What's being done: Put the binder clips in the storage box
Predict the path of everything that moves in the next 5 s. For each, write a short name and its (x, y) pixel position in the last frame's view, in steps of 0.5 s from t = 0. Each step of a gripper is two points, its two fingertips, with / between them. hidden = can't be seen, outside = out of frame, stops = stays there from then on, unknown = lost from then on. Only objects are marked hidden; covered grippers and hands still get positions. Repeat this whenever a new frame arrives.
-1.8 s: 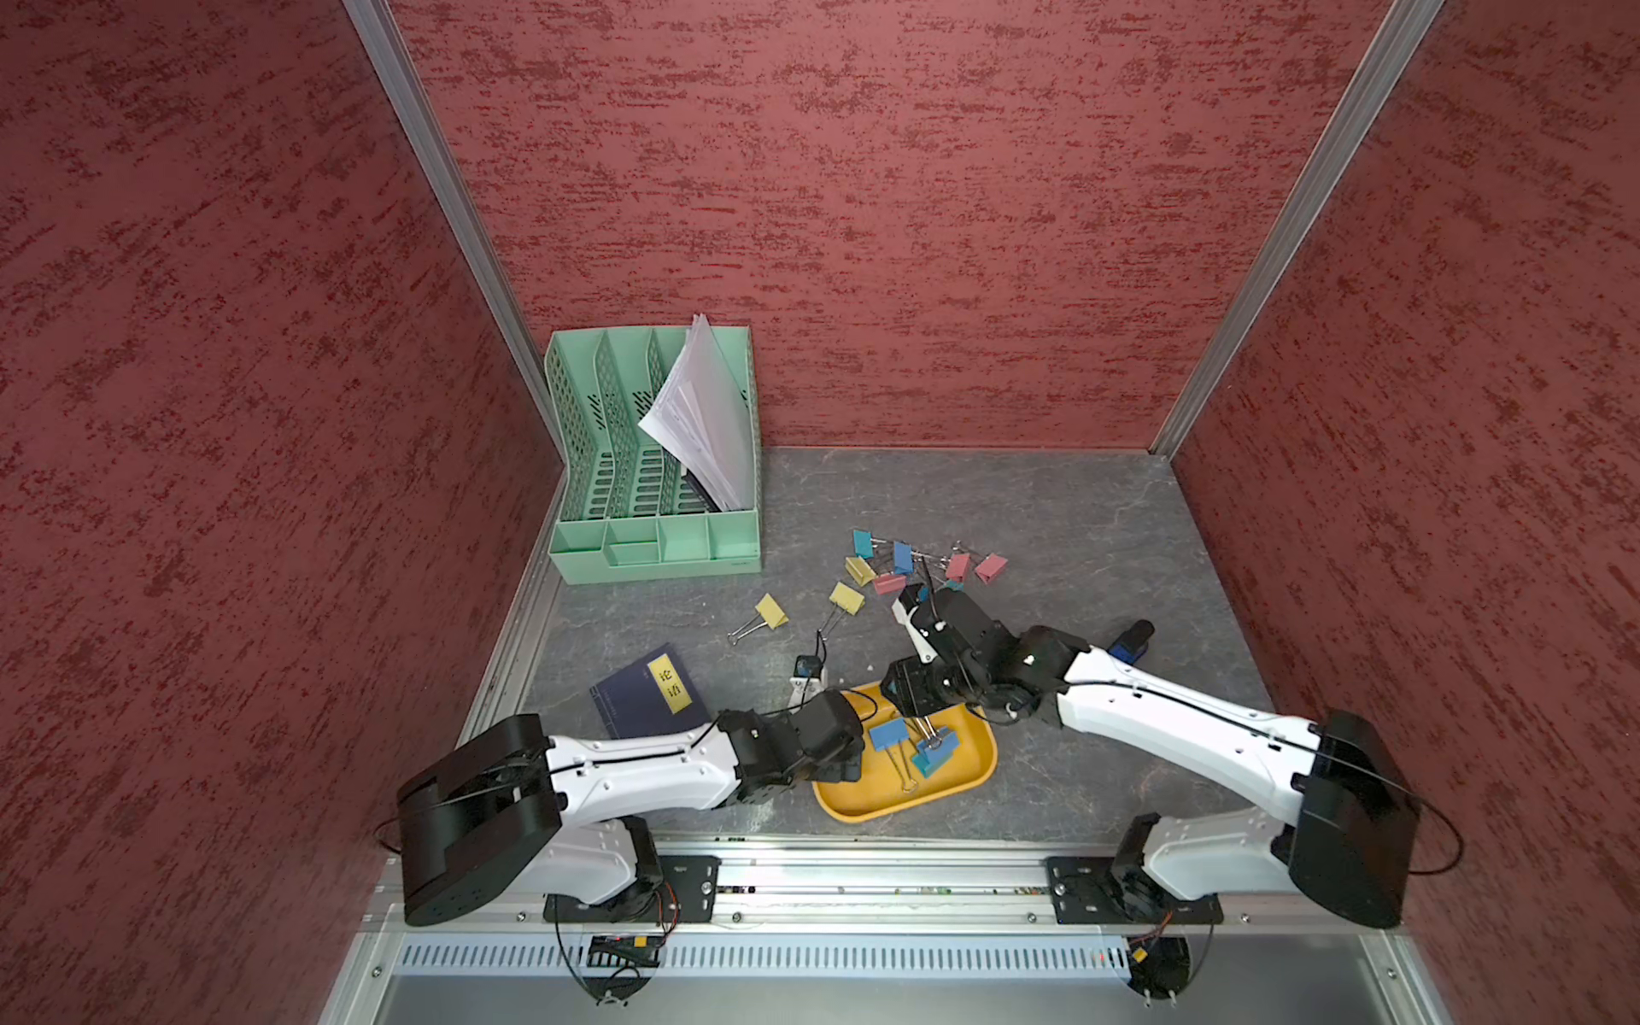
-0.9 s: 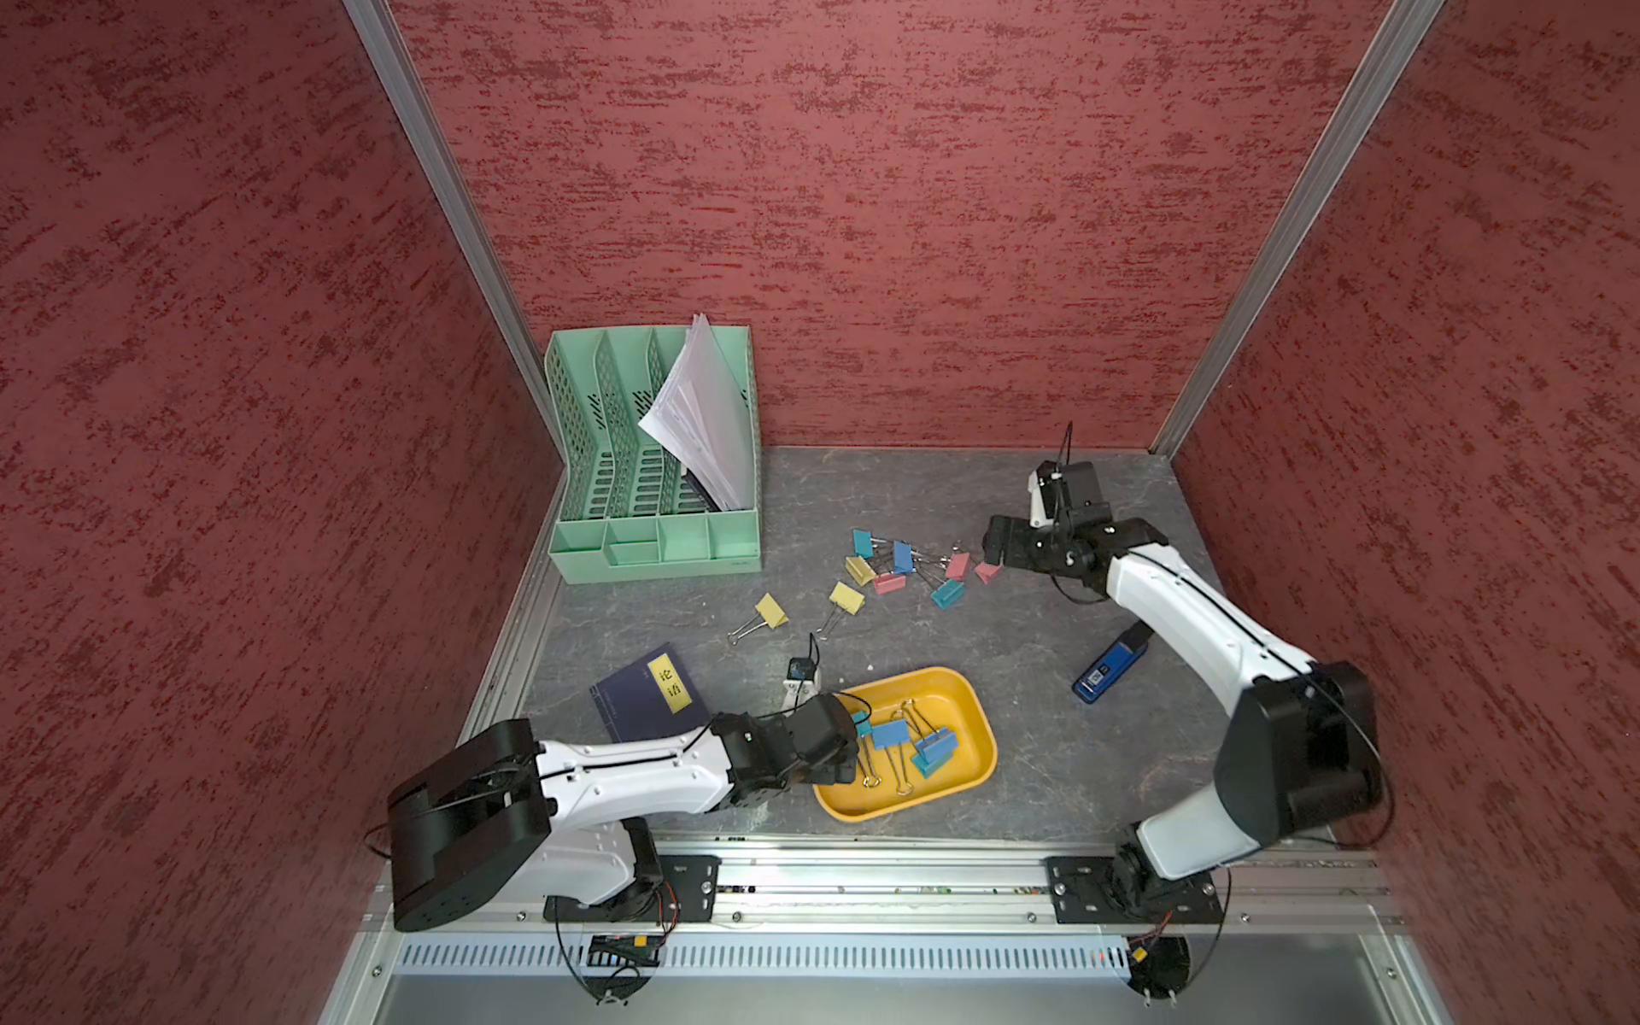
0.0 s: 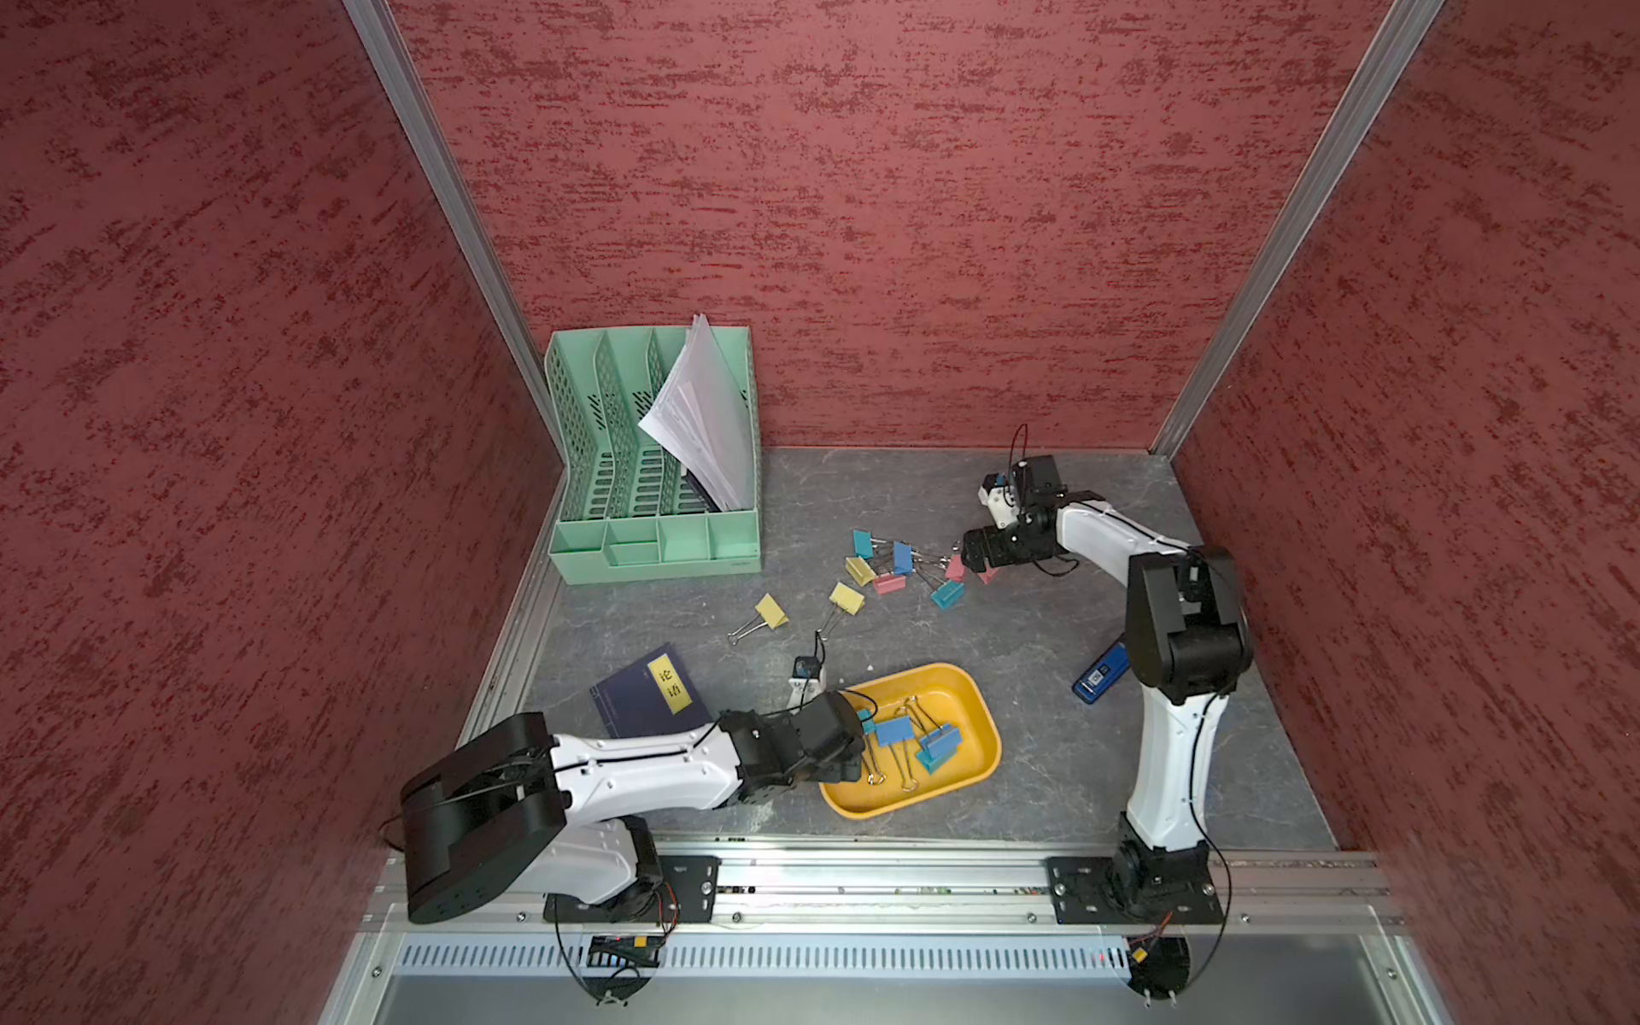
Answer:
pink binder clip: (989, 566) hidden hidden (994, 566) (994, 566) (982, 613) (981, 629) hidden hidden hidden hidden
pink binder clip: (953, 566) (958, 584) (962, 585) (965, 586) (966, 587) (960, 601) (958, 605) (958, 605) (958, 605) (958, 605) hidden
robot's right gripper: (966, 558)/(1014, 549) (967, 580)/(1014, 573) (967, 575)/(1014, 570) (978, 550)/(1023, 548) (995, 544)/(1001, 545) (996, 607)/(1018, 610) (974, 610)/(1020, 616) (959, 653)/(1011, 655) (953, 642)/(1003, 647) (958, 631)/(990, 633) (970, 609)/(1006, 609)

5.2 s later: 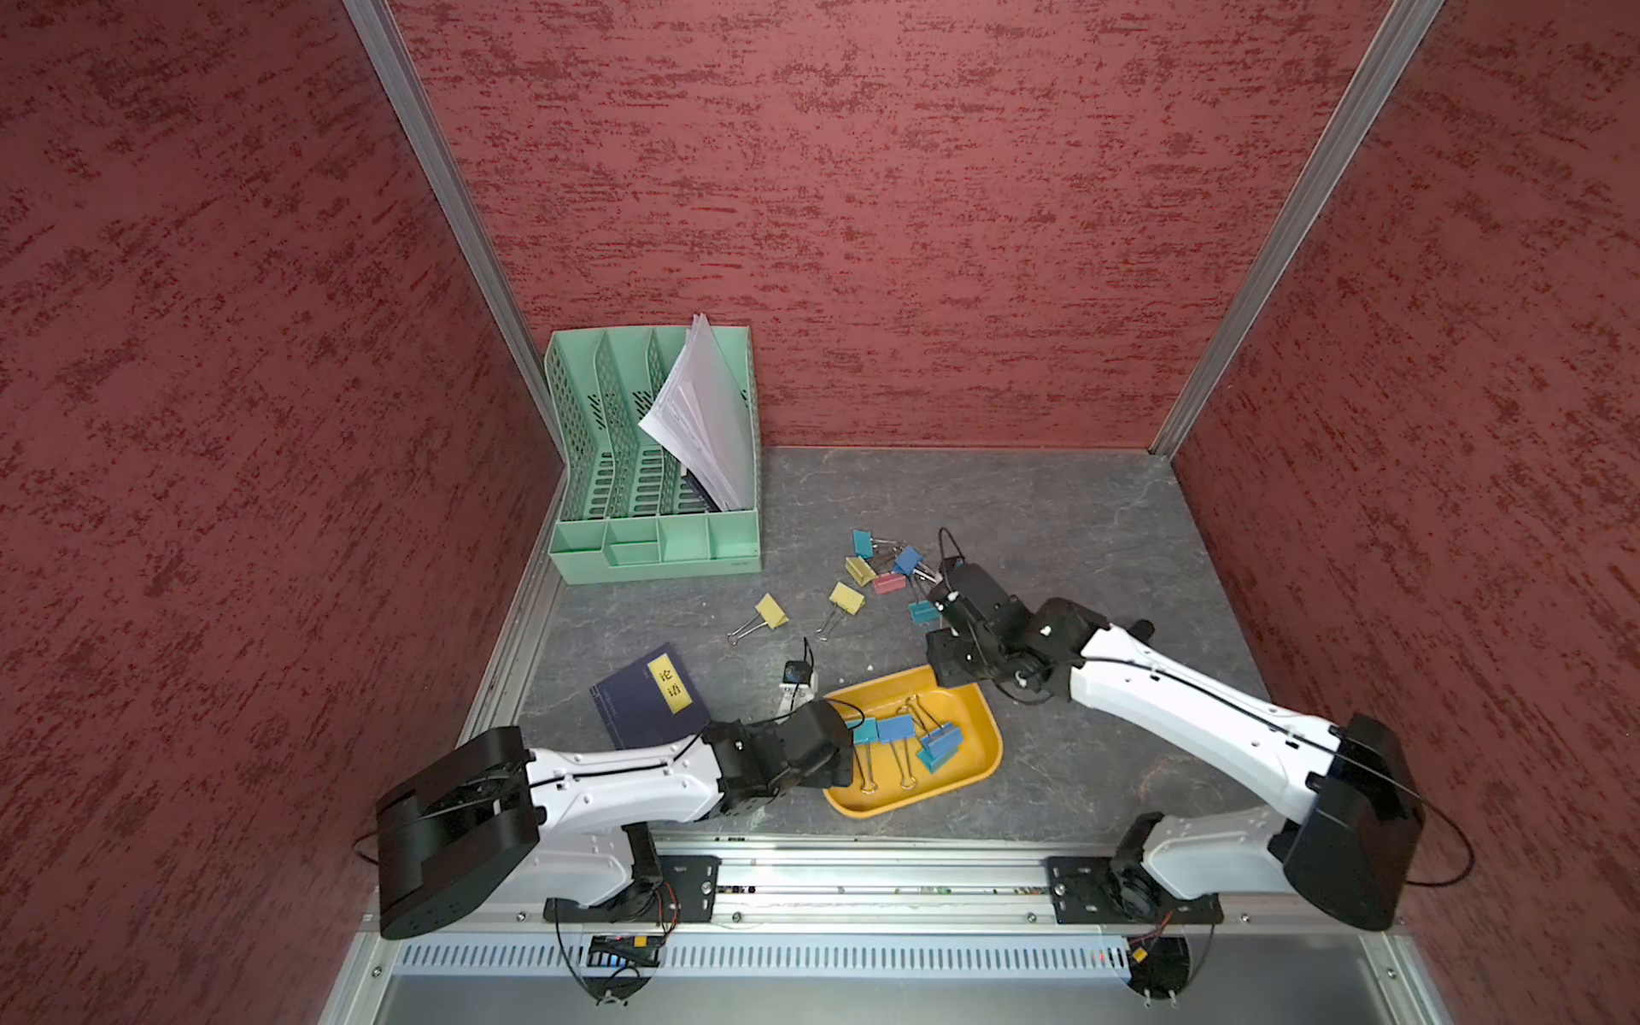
pink binder clip: hidden (958, 605) (958, 605) hidden (958, 605) (961, 605) (1028, 607) (1028, 607) (1025, 615) (1022, 623) hidden
teal binder clip: (928, 610) (928, 610) (928, 610) (928, 610) (928, 610) (928, 610) (994, 602) stops
robot's right gripper: (933, 654)/(969, 647) (891, 760)/(928, 748) (953, 636)/(970, 635) (940, 600)/(941, 600) (918, 591)/(919, 591) (930, 587)/(931, 587) (989, 585)/(1000, 588) (1009, 569)/(1045, 575) (1024, 598)/(1061, 604) (1013, 613)/(1063, 621) (1003, 613)/(1057, 617)

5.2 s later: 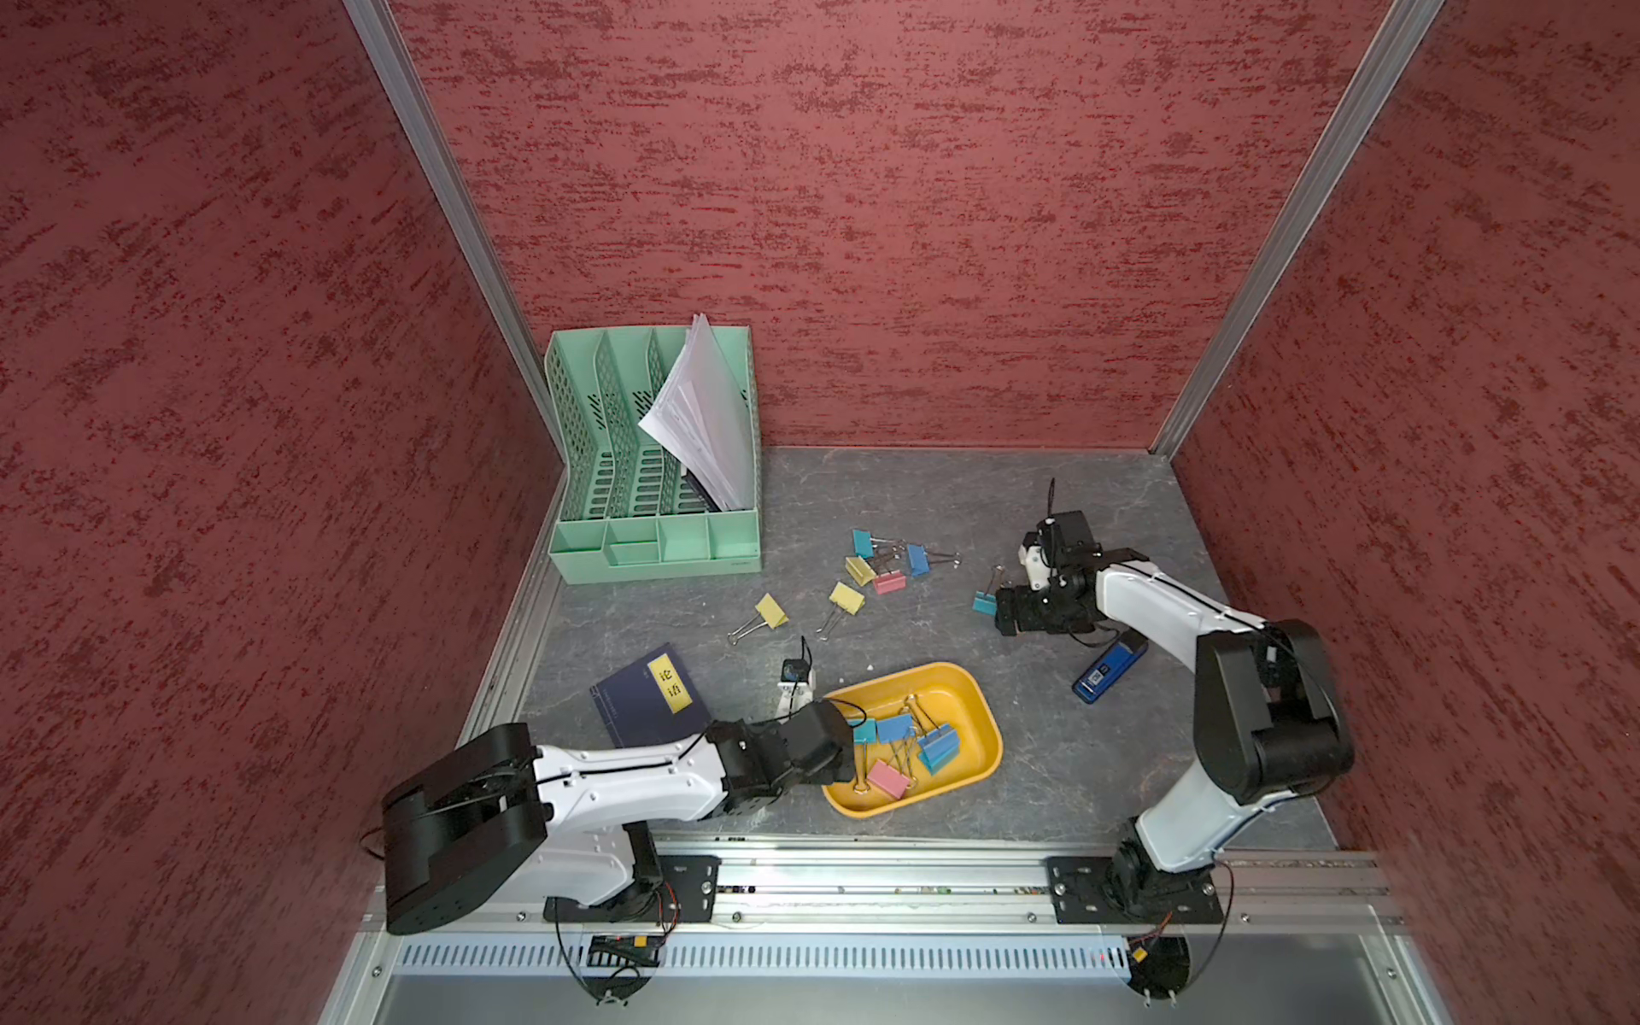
robot's right gripper: (999, 623)/(1053, 622) (1004, 635)/(1053, 630) (1011, 625)/(1042, 622) (931, 666)/(963, 652) (883, 771)/(919, 753) (946, 632)/(1005, 631) (961, 615)/(1016, 623) (961, 606)/(1014, 615) (974, 603)/(1010, 609) (972, 577)/(1004, 581) (940, 692)/(972, 684)

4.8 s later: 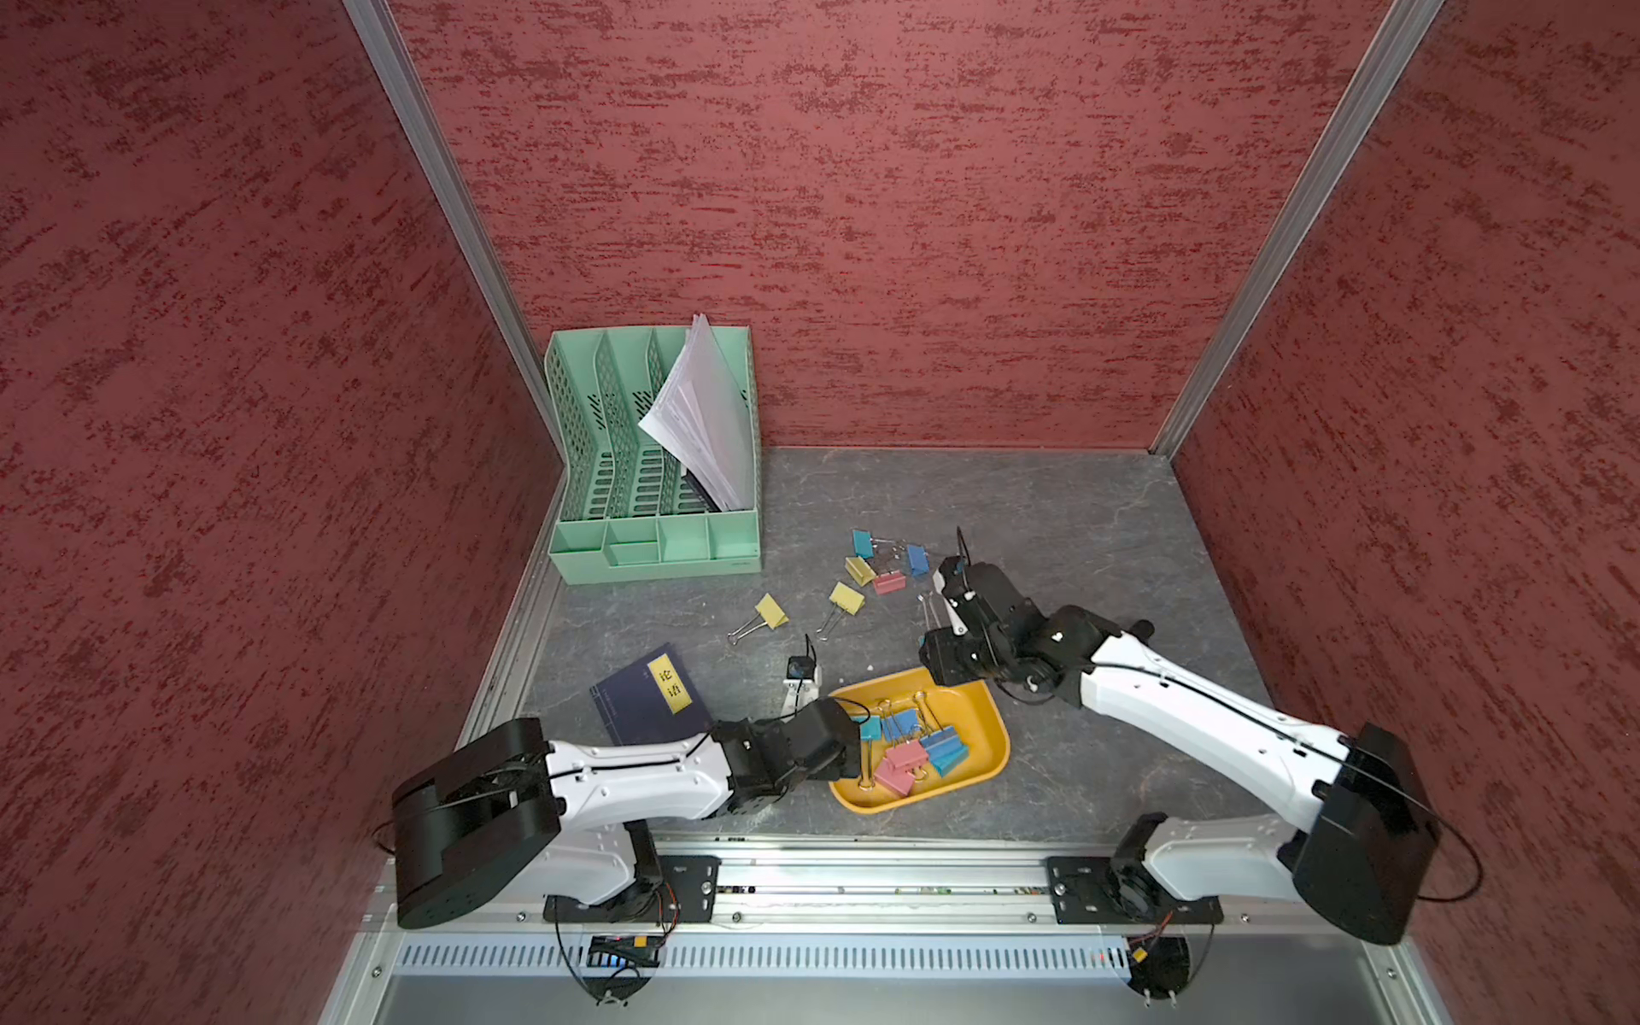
teal binder clip: (869, 730) (871, 730) (871, 728) (871, 728) (871, 727) (873, 722) (877, 714) (887, 700) stops
robot's left gripper: (795, 736)/(857, 739) (797, 735)/(859, 738) (797, 735)/(859, 738) (787, 741)/(850, 747) (786, 741)/(850, 746) (786, 728)/(849, 731) (795, 698)/(856, 701) (809, 675)/(869, 680) (760, 616)/(821, 611) (726, 609)/(785, 601) (735, 587)/(792, 587)
robot's right gripper: (925, 653)/(958, 646) (943, 705)/(976, 695) (945, 708)/(996, 690) (961, 639)/(965, 638) (963, 677)/(965, 676) (958, 690)/(959, 689) (929, 694)/(932, 692) (966, 646)/(988, 641) (959, 634)/(990, 630) (993, 685)/(1034, 688) (1003, 711)/(1025, 713)

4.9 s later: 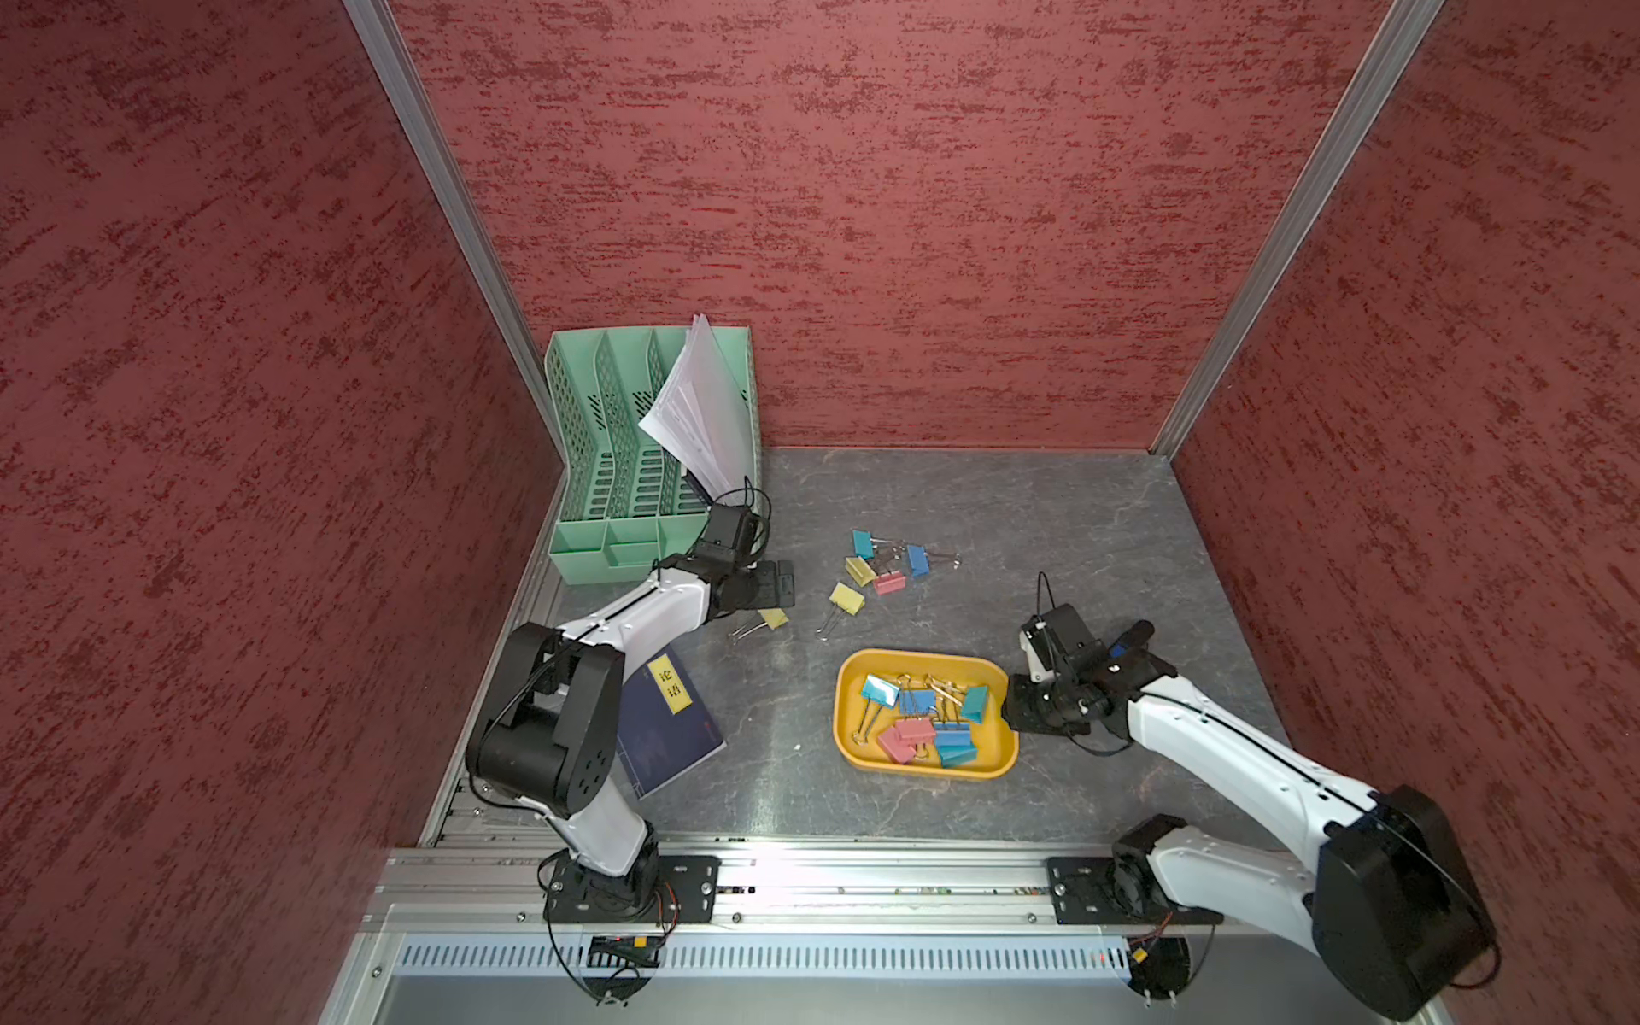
robot's left gripper: (733, 589)/(790, 585) (746, 609)/(801, 629) (733, 605)/(785, 630) (742, 596)/(782, 616) (745, 593)/(778, 608) (742, 590)/(779, 606) (727, 601)/(776, 618) (741, 600)/(771, 610) (768, 589)/(797, 602) (873, 669)/(902, 695) (870, 688)/(907, 714)

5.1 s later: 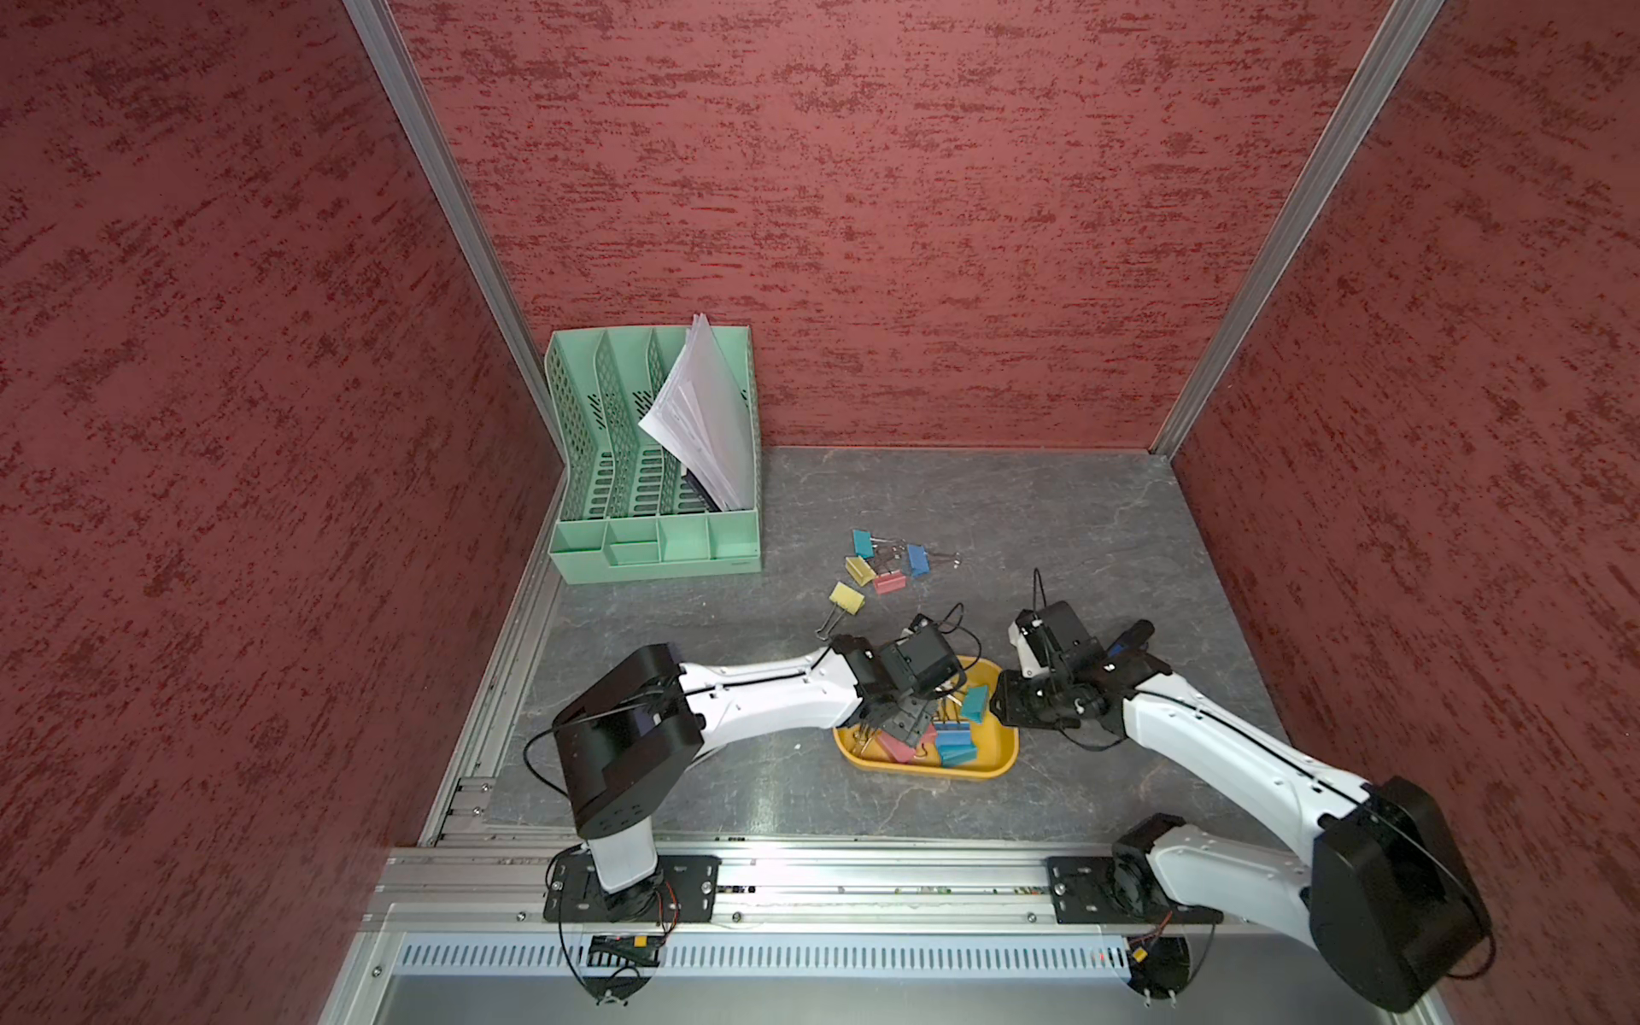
yellow binder clip: (846, 600) hidden hidden hidden hidden hidden hidden hidden hidden (946, 694) (946, 694)
robot's left gripper: (864, 681)/(913, 714) (824, 598)/(888, 616) (812, 583)/(869, 598) (814, 586)/(866, 609) (828, 585)/(869, 606) (831, 588)/(858, 602) (844, 562)/(874, 578) (940, 671)/(970, 696) (912, 663)/(969, 699) (838, 551)/(894, 575) (822, 569)/(869, 600)

